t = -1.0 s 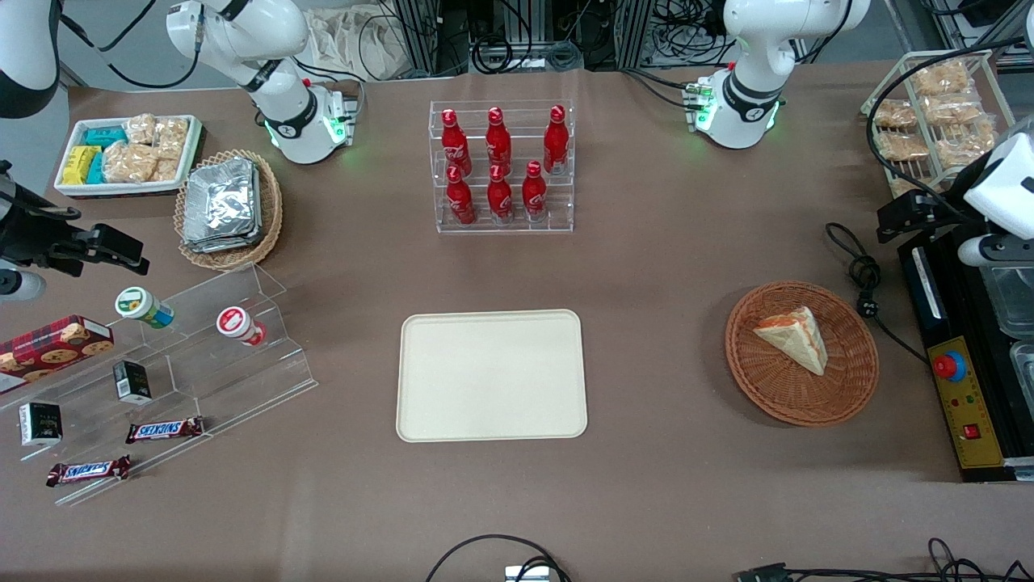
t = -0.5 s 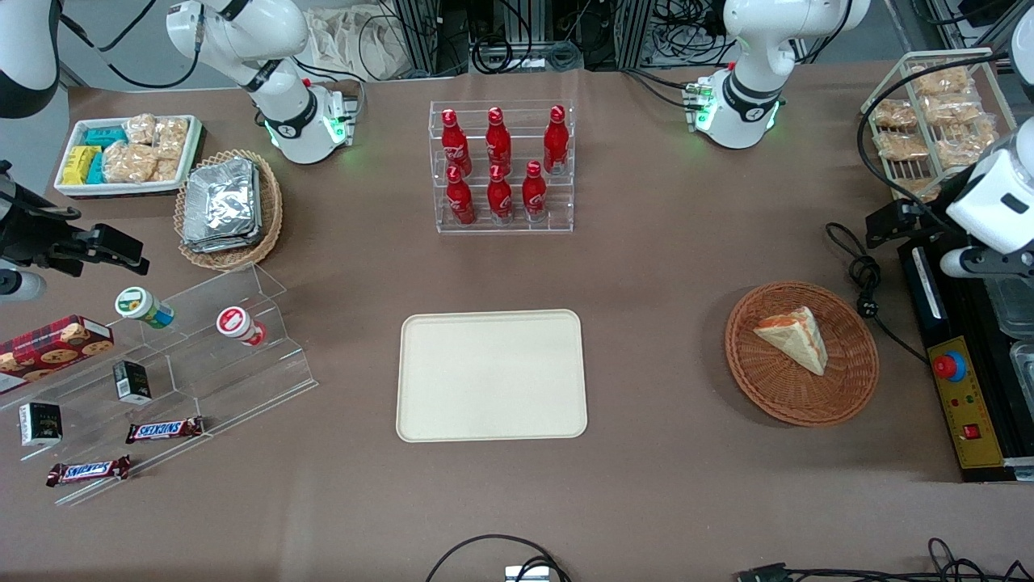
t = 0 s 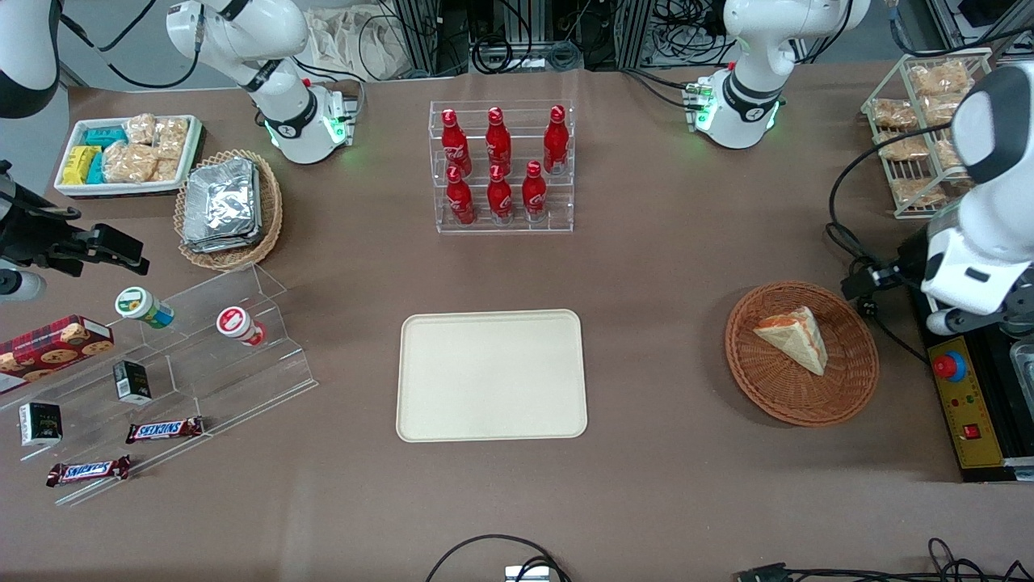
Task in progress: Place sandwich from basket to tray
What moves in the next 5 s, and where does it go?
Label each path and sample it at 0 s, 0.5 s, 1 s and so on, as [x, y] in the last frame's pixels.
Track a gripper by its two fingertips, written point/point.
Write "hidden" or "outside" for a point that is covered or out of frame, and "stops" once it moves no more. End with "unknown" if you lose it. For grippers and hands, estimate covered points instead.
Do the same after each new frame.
triangular sandwich: [795, 338] [795, 338] [795, 338] [795, 338] [795, 338] [795, 338] [795, 338] [798, 335] [801, 332] [758, 331] [707, 339]
gripper: [848, 293]/[903, 275] [819, 316]/[859, 287] [799, 324]/[829, 292] [789, 331]/[816, 299] [784, 338]/[809, 307] [784, 343]/[806, 312] [787, 339]/[795, 325] [799, 335]/[806, 326] [796, 318]/[805, 313] [752, 315]/[763, 311] [703, 315]/[713, 314]

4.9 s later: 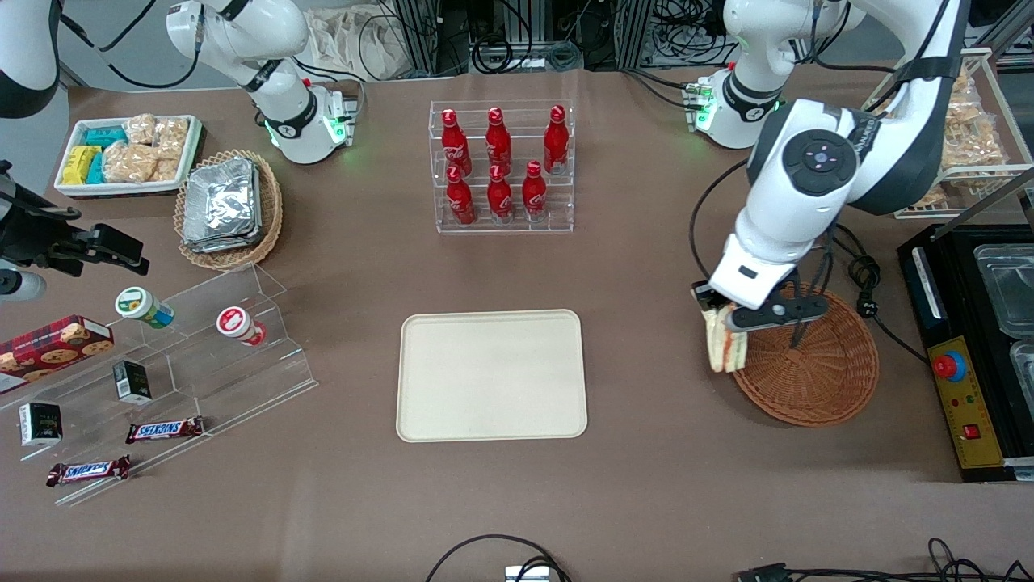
triangular sandwich: [722, 335] [670, 351] [623, 360] [588, 367] [562, 372] [545, 372] stops
gripper: [716, 312]/[727, 311] [664, 325]/[675, 324] [616, 338]/[627, 337] [578, 346]/[587, 346] [554, 356]/[562, 357] [543, 361]/[551, 361] [534, 361]/[556, 360] [524, 368]/[568, 362] [550, 387]/[597, 376] [653, 404]/[703, 378] [743, 388]/[794, 358]

